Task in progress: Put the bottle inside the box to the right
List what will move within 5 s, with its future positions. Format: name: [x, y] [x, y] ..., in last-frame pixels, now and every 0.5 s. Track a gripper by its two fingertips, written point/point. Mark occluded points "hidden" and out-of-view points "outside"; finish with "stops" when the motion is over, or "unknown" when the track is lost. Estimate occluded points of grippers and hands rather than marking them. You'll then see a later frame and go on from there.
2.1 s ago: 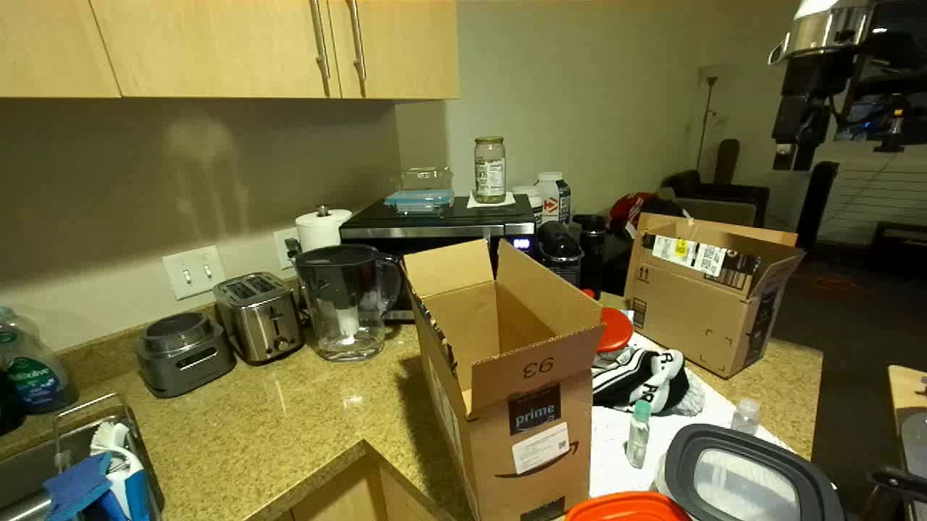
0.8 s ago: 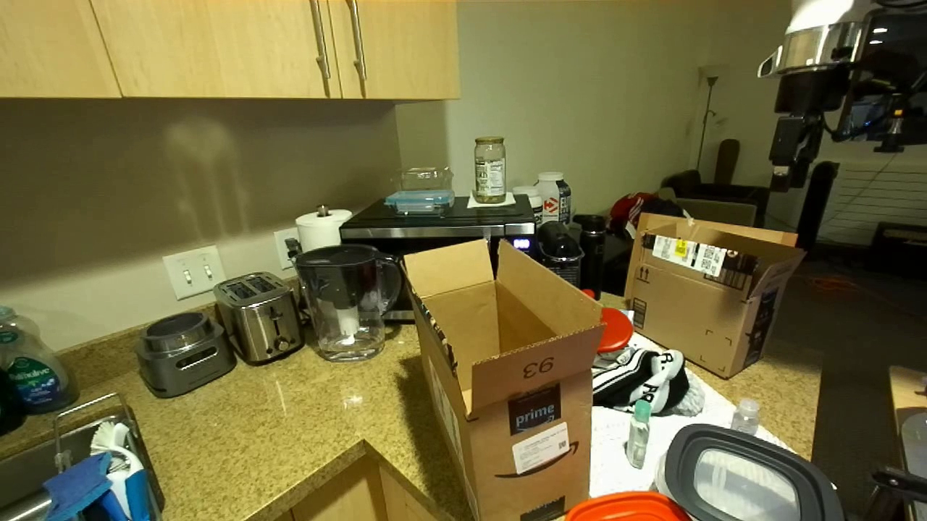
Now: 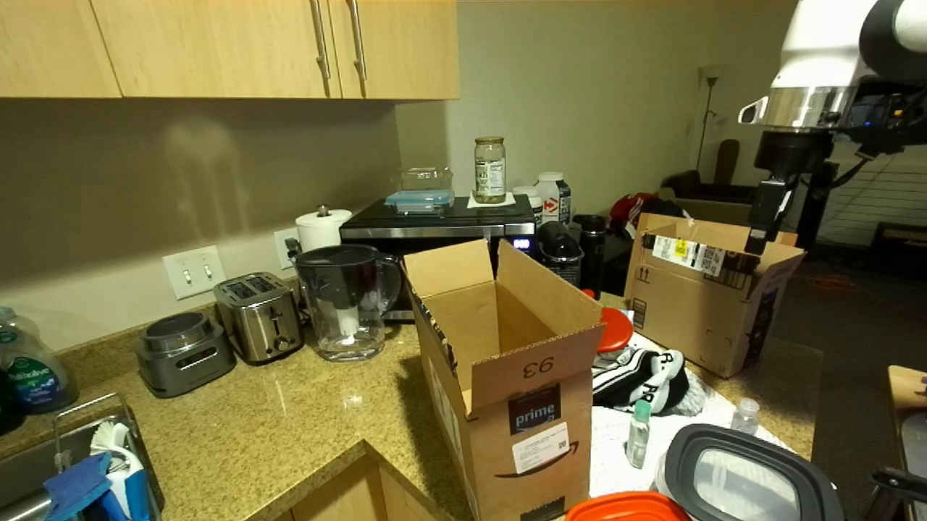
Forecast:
gripper: [767, 239]/[753, 251] [734, 283]/[723, 300] [700, 325]/[682, 347] [682, 340]/[654, 362] [690, 350]/[657, 373] [694, 364]/[662, 388] [678, 379]/[645, 401] [663, 378]/[629, 398] [652, 382]/[615, 402] [667, 401]/[629, 422] [669, 402]/[631, 423]

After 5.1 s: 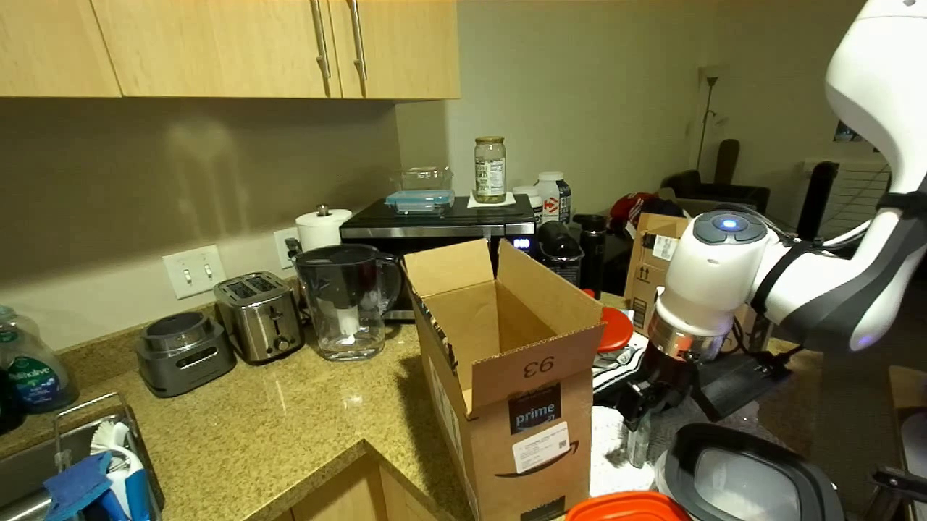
small clear bottle with green cap: [639, 433] [639, 433] [643, 432] [648, 432] [650, 432] [639, 414] [631, 360] [623, 309] [607, 273] [597, 247] [598, 225]
gripper: [669, 403]/[631, 424] [672, 404]/[633, 425] [668, 408]/[636, 425] [657, 416]/[644, 423] [656, 415]/[643, 423] [643, 404]/[630, 410] [635, 343]/[623, 349] [624, 287]/[612, 294] [610, 256]/[597, 261] [601, 231]/[588, 234] [602, 215]/[589, 217]

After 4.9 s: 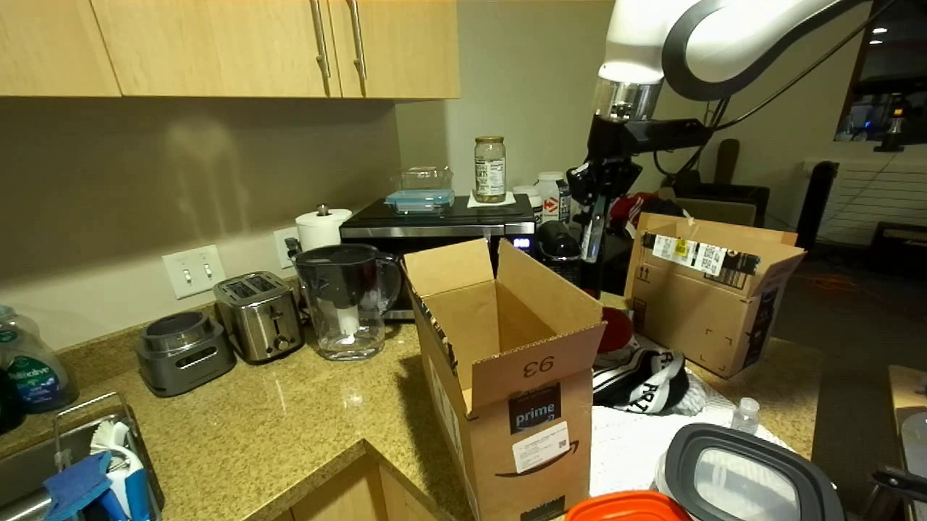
small clear bottle with green cap: [594, 232] [612, 207] [639, 192] [666, 183] [682, 184] [688, 184] hidden hidden hidden hidden hidden
gripper: [599, 219]/[586, 222] [617, 198]/[604, 200] [646, 178]/[633, 181] [675, 175]/[661, 178] [690, 176]/[676, 180] [698, 177]/[681, 181] [704, 171]/[668, 180] [696, 187]/[658, 200] [714, 215]/[683, 233] [745, 235]/[725, 258] [765, 270]/[752, 292]

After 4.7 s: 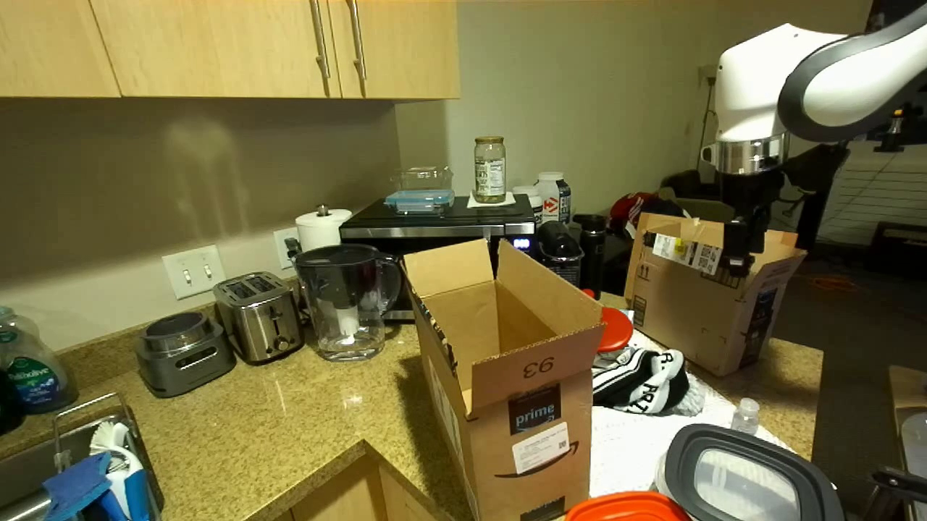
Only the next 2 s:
gripper: [756, 252]/[739, 274] [769, 282]/[759, 305] [759, 287]/[751, 308] stops

